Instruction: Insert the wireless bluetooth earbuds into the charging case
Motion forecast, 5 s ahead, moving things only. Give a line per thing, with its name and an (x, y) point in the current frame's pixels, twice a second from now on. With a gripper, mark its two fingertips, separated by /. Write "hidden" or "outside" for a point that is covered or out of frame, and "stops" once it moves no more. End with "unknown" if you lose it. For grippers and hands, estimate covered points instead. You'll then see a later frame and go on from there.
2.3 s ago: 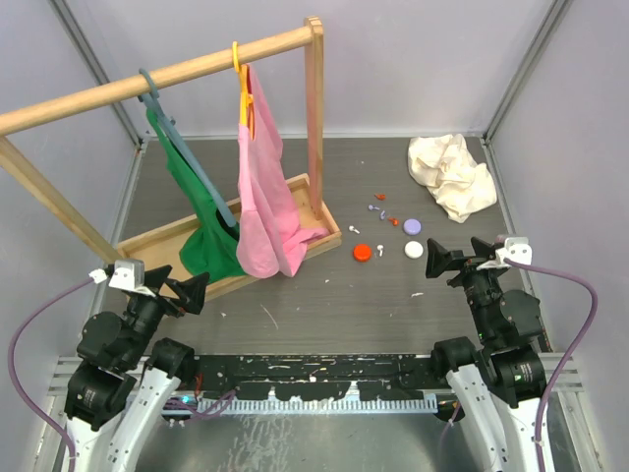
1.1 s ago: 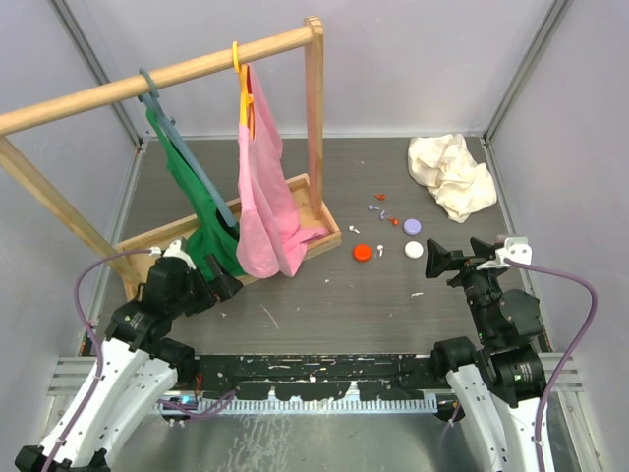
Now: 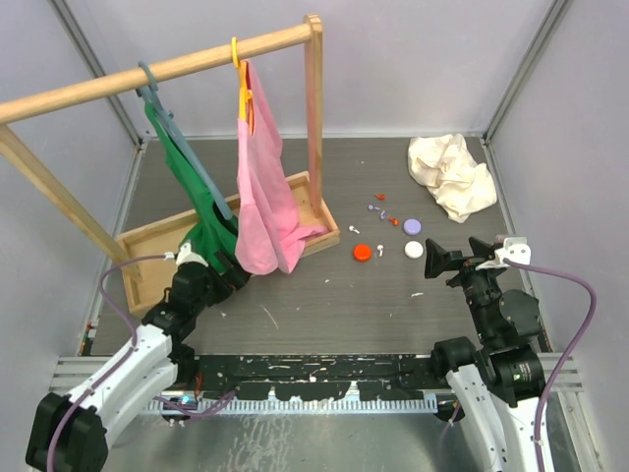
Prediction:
wooden clothes rack: (179, 162) (176, 148) (174, 133) (172, 122) stops
green shirt on blue hanger: (199, 202) (198, 180) (198, 159) (197, 143) stops
pink shirt on yellow hanger: (267, 188) (262, 168) (258, 149) (253, 134) stops
orange charging case: (362, 253) (362, 253) (362, 253) (362, 253) (362, 253) (362, 253) (362, 253) (362, 253) (362, 253) (360, 253) (348, 259)
robot's left gripper: (226, 285)/(248, 269) (226, 268)/(249, 252) (226, 244)/(251, 230) (221, 225)/(244, 210) (216, 220)/(238, 203) (211, 234)/(231, 214) (213, 255)/(230, 238) (224, 270)/(244, 261) (234, 277)/(254, 271) (244, 281)/(264, 277) (246, 282)/(266, 278)
robot's right gripper: (429, 238)/(469, 236) (428, 238)/(468, 236) (428, 238)/(467, 235) (427, 237)/(467, 235) (426, 237)/(465, 235) (419, 237)/(457, 234) (399, 233)/(433, 236) (376, 240)/(405, 247) (351, 257)/(381, 253) (344, 255)/(371, 249) (331, 267)/(357, 258)

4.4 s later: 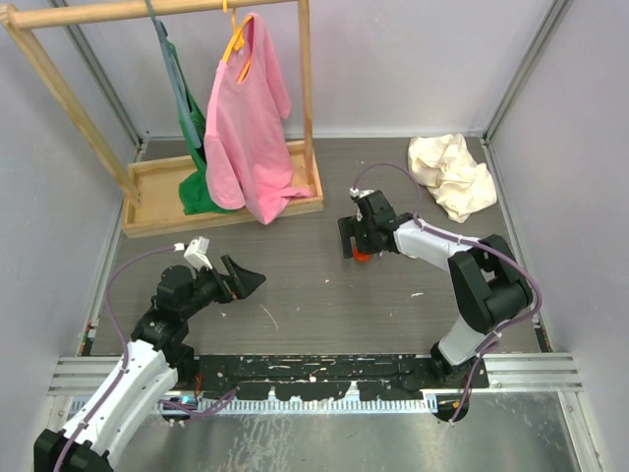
orange charging case: (362, 253) (349, 259) (345, 259) (345, 259) (340, 258) (331, 256) (326, 252) (320, 252) hidden hidden hidden
robot's left gripper: (243, 281)/(264, 277) (246, 282)/(266, 278) (248, 285)/(268, 281) (253, 288)/(273, 284) (261, 288)/(281, 285) (270, 282)/(290, 279) (286, 280)/(307, 278) (299, 264)/(317, 265) (309, 257)/(321, 258) (315, 256)/(318, 256) (303, 251)/(307, 251)
robot's right gripper: (345, 253)/(372, 248) (333, 264)/(359, 256) (331, 262)/(356, 252) (332, 263)/(352, 254) (332, 262)/(348, 256) (319, 256)/(336, 252) (309, 248)/(327, 248) (309, 248)/(326, 251) (309, 246)/(325, 250) (309, 245)/(326, 249) (301, 242)/(329, 245)

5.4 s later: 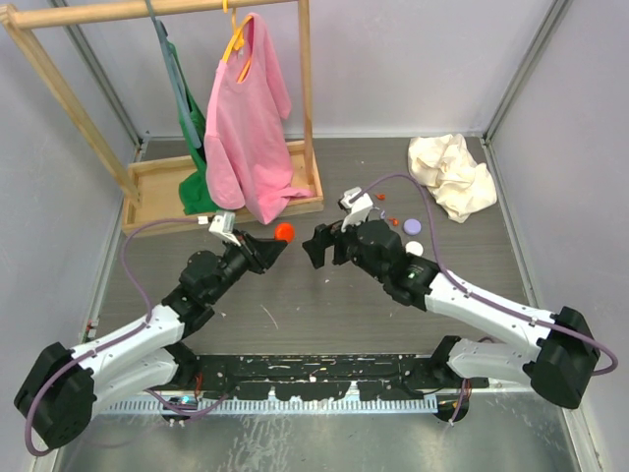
orange charging case: (284, 232) (292, 242) (297, 246) (299, 247) (301, 250) (300, 259) (297, 264) (295, 267) (295, 270) (297, 276) (299, 282)
robot's left gripper: (280, 240)/(283, 241) (286, 249)/(289, 251) (293, 252)/(294, 255) (295, 251)/(297, 254) (297, 255)/(298, 258) (295, 256)/(298, 266) (297, 263)/(299, 275) (298, 269)/(299, 273) (298, 275)/(299, 281) (300, 278)/(301, 285) (304, 288)/(305, 296)
robot's right gripper: (306, 242)/(335, 229) (316, 243)/(334, 225) (308, 256)/(314, 236) (305, 257)/(307, 242) (305, 256)/(305, 249) (303, 268)/(304, 261) (303, 269)/(304, 262) (301, 272)/(301, 265) (297, 278)/(300, 260) (299, 280)/(302, 261) (300, 276)/(304, 256)

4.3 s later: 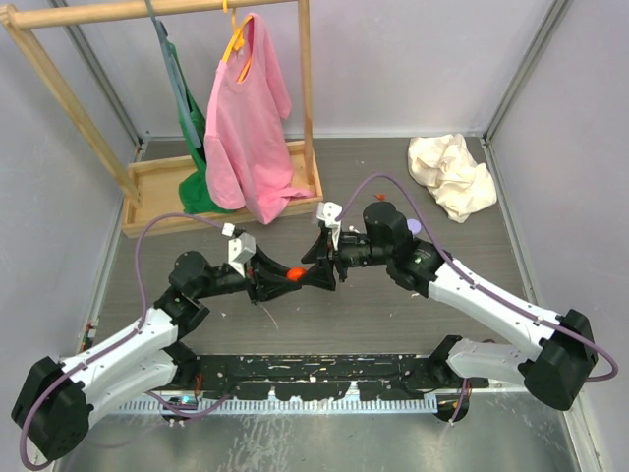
orange earbud: (380, 197) hidden hidden hidden hidden (380, 197) (379, 197) (376, 198) (373, 199) (357, 210) (332, 228)
robot's left gripper: (300, 277)/(301, 284) (303, 284)/(303, 292) (303, 291)/(304, 299) (299, 285)/(301, 292) (295, 275)/(298, 282) stops
robot's right gripper: (298, 279)/(301, 260) (300, 279)/(303, 260) (300, 272)/(306, 251) (318, 237)/(334, 223) (362, 209)/(382, 206) (380, 194)/(394, 196) (381, 196)/(388, 197) (377, 193)/(383, 195) (375, 194)/(379, 194) (355, 206)/(358, 206) (329, 229)/(332, 228)

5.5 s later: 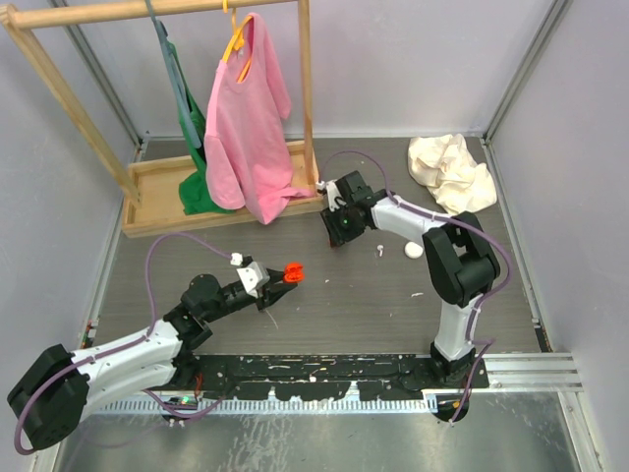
robot's right gripper: (332, 245)/(341, 240) (331, 239)/(341, 233) (327, 242)/(337, 236) (327, 248)/(338, 241) (331, 249)/(342, 242) (330, 244)/(339, 240) (332, 247)/(339, 243) (333, 247)/(338, 245) (333, 244)/(338, 241) (322, 230)/(327, 227) (305, 245)/(309, 240)

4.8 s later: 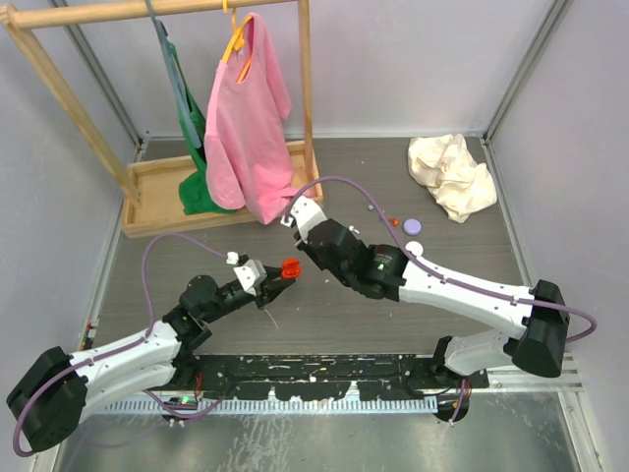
robot's right gripper: (312, 241)/(316, 236) (298, 255)/(302, 250) (292, 263)/(295, 256) (288, 266)/(291, 260) stops

